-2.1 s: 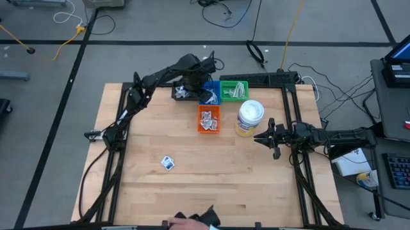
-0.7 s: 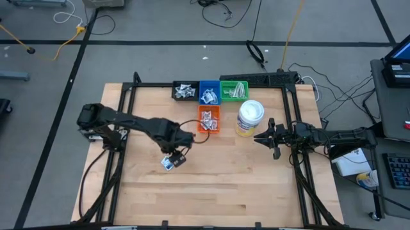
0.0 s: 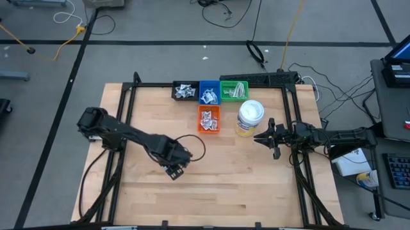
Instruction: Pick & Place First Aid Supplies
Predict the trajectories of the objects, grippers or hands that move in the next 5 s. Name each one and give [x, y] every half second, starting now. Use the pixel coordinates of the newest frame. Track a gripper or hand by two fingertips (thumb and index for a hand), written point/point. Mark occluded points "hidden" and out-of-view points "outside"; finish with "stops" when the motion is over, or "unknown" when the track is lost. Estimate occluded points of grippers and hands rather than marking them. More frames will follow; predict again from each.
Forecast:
robot's left gripper: [166, 161]/[172, 169] [168, 159]/[173, 168] [169, 162]/[172, 168] [169, 166]/[171, 170] [169, 167]/[170, 168] [168, 170]/[168, 171] [165, 169]/[169, 173] [164, 172]/[166, 175] [164, 171]/[165, 172] [166, 164]/[166, 164] [170, 148]/[171, 148]

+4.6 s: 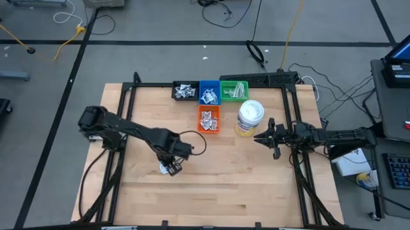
human hand: outside outside outside [154, 228]/[158, 218] [163, 228]/[166, 220] [166, 228]/[168, 222] [165, 229]/[168, 223] outside outside outside outside
robot's left gripper: [166, 163]/[166, 163] [171, 141]/[171, 141] [163, 116]/[163, 116] [188, 96]/[188, 96] [207, 91]/[207, 91] [203, 92]/[206, 95] [198, 98]/[205, 103] [198, 116]/[205, 123] [179, 143]/[186, 151] [159, 160]/[167, 168] [164, 165]/[171, 173]

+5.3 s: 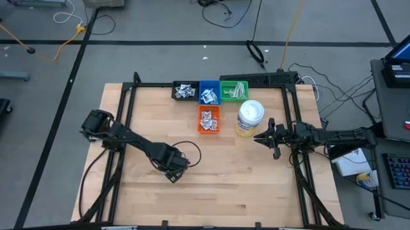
human hand: outside outside outside outside outside outside [163, 228]/[169, 220] [164, 229]/[168, 222] [155, 229]/[156, 221] [152, 229]/[146, 220] outside
robot's left gripper: [165, 166]/[172, 174] [167, 171]/[169, 173] [170, 165]/[170, 165] [158, 149]/[158, 149] [166, 133]/[166, 133] [189, 105]/[189, 105] [207, 94]/[207, 94] [205, 96]/[209, 98] [202, 83]/[211, 90] [200, 81]/[208, 91] [187, 105]/[191, 117]

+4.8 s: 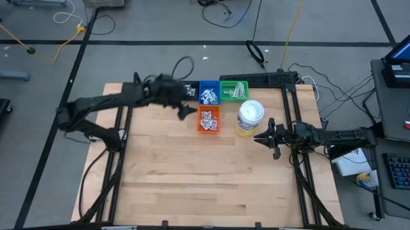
robot's left gripper: [193, 96]/[199, 108] [174, 107]/[179, 122] [160, 106]/[166, 118] [159, 110]/[164, 121] [155, 105]/[161, 117] [152, 102]/[159, 113] stops

